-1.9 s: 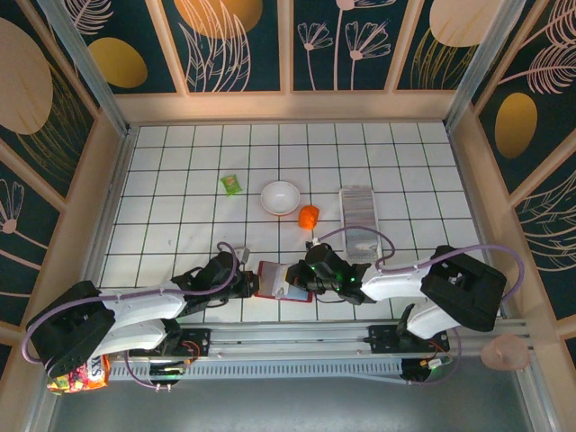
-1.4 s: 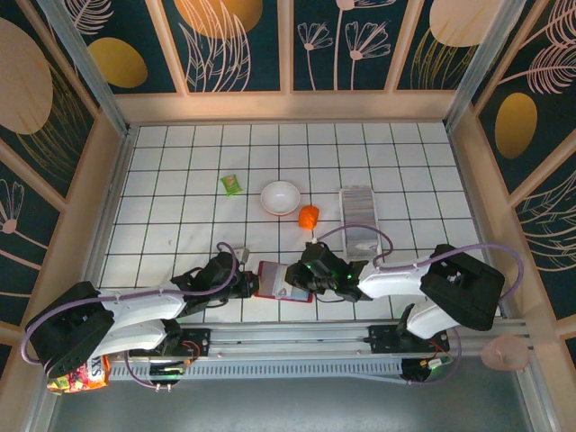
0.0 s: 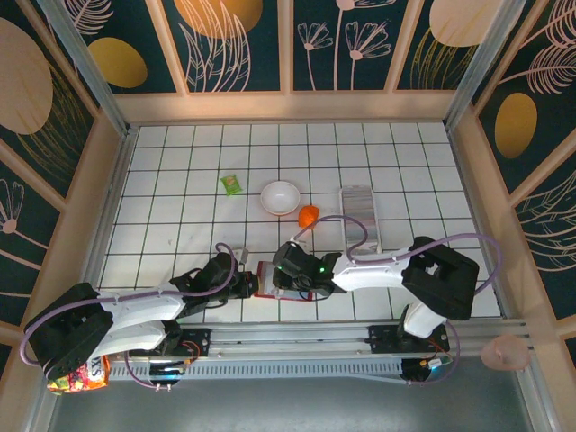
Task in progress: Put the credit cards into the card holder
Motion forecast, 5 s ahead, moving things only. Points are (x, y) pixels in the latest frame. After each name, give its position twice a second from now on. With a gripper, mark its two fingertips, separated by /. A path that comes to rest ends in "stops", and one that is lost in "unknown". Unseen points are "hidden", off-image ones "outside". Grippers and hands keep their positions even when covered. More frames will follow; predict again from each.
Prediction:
robot's left gripper: (258, 282)/(258, 282) (258, 282)/(258, 282) (258, 282)/(258, 282) (258, 282)/(258, 282) (257, 283)/(257, 283) (257, 283)/(257, 283) (258, 284)/(258, 284) (257, 284)/(257, 284) (252, 279)/(252, 279) (226, 272)/(226, 272) (213, 257)/(221, 253)
robot's right gripper: (278, 277)/(285, 278) (275, 278)/(283, 279) (285, 278)/(285, 278) (286, 280)/(286, 280) (283, 279)/(283, 279) (293, 287)/(304, 288) (286, 284)/(300, 286) (273, 281)/(287, 283) (264, 277)/(276, 280) (250, 271)/(262, 274) (255, 226)/(270, 226)

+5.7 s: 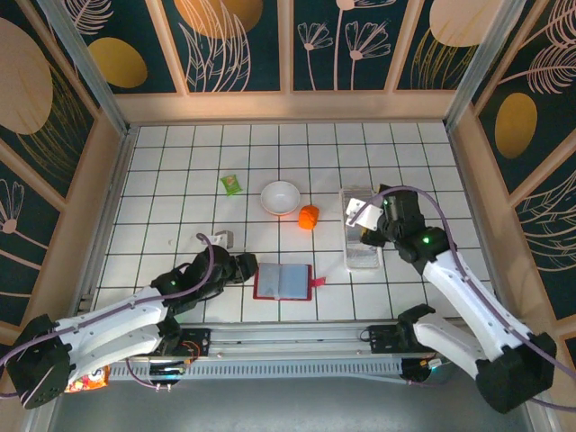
white credit card: (363, 247) hidden hidden hidden hidden hidden hidden (314, 235) (287, 274) (285, 276) (283, 279)
robot's left gripper: (242, 262)/(255, 259) (246, 264)/(259, 262) (247, 265)/(258, 263) (249, 265)/(259, 264) (251, 266)/(259, 264) (252, 266)/(259, 265) (252, 266)/(258, 265) (253, 271)/(258, 270) (255, 277)/(257, 276) stops
robot's right gripper: (365, 226)/(377, 194) (363, 250)/(361, 218) (360, 250)/(358, 225) (361, 247)/(358, 229) (361, 244)/(359, 235) (361, 243)/(361, 237) (356, 242)/(356, 242) (311, 237)/(311, 237) (289, 273)/(289, 273) (286, 275)/(286, 275) (284, 278)/(284, 278)

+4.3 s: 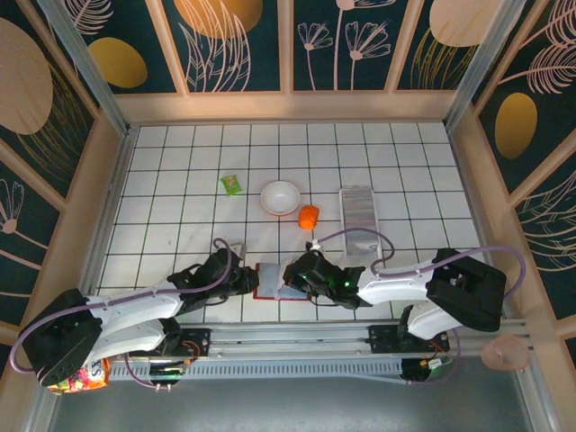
white credit card: (285, 275) (284, 278) (282, 280) (282, 281) (282, 282) (281, 283) (281, 283) (280, 283) (276, 282) stops
robot's right gripper: (287, 273)/(287, 273) (287, 278)/(287, 278) (282, 279)/(282, 279) (283, 281)/(283, 281) (281, 281)/(281, 281) (282, 281)/(282, 281) (280, 280)/(281, 281) (279, 277)/(293, 281) (279, 278)/(289, 280) stops

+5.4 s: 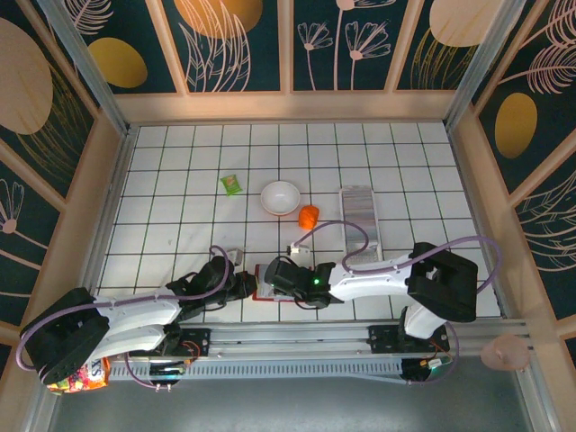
robot's left gripper: (256, 282)/(256, 282) (256, 283)/(256, 283) (256, 283)/(256, 283) (255, 283)/(255, 283) (256, 283)/(256, 283) (256, 283)/(256, 283) (255, 283)/(255, 283) (242, 278)/(249, 276) (227, 276)/(236, 273) (239, 275)/(249, 274) (243, 274)/(254, 273)
robot's right gripper: (281, 278)/(285, 279) (285, 282)/(285, 282) (282, 281)/(283, 281) (289, 284)/(299, 286) (284, 284)/(296, 287) (288, 285)/(288, 285) (293, 282)/(293, 282) (262, 282)/(270, 282) (263, 249)/(282, 248) (324, 226)/(340, 193) (363, 255)/(361, 224)

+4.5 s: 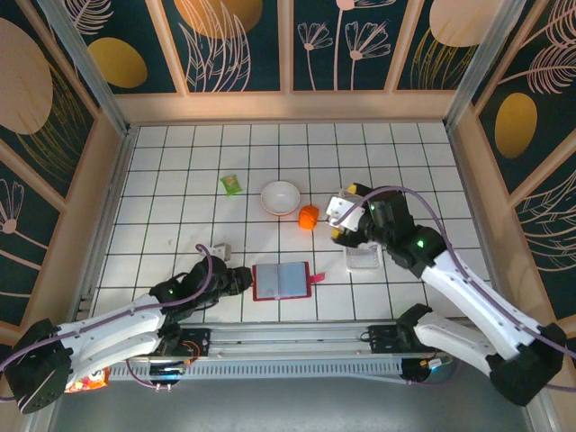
robot's left gripper: (239, 275)/(250, 273) (244, 274)/(253, 273) (246, 272)/(253, 271) (247, 274)/(251, 274) (249, 275)/(251, 275) stops
robot's right gripper: (334, 227)/(347, 194) (363, 254)/(361, 225) (359, 250)/(356, 228) (358, 247)/(357, 236) (359, 244)/(358, 239) (360, 245)/(360, 245) stops

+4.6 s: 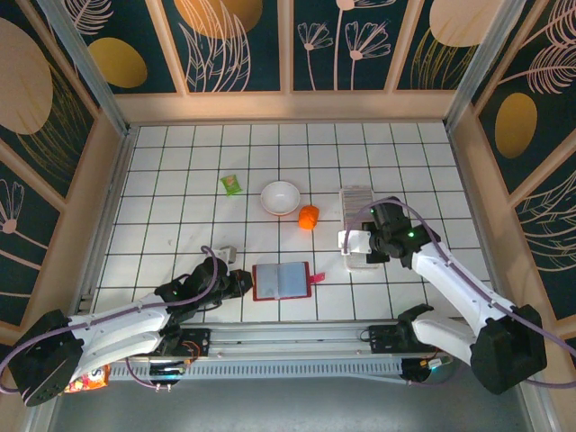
robot's right gripper: (362, 242)/(362, 242) (364, 244)/(364, 244) (365, 245)/(365, 244) (365, 244)/(365, 237) (367, 242)/(366, 235) (368, 243)/(368, 239) (370, 252)/(370, 252) (357, 231)/(357, 231) (313, 255)/(313, 255) (292, 274)/(292, 274) (288, 274)/(288, 274)

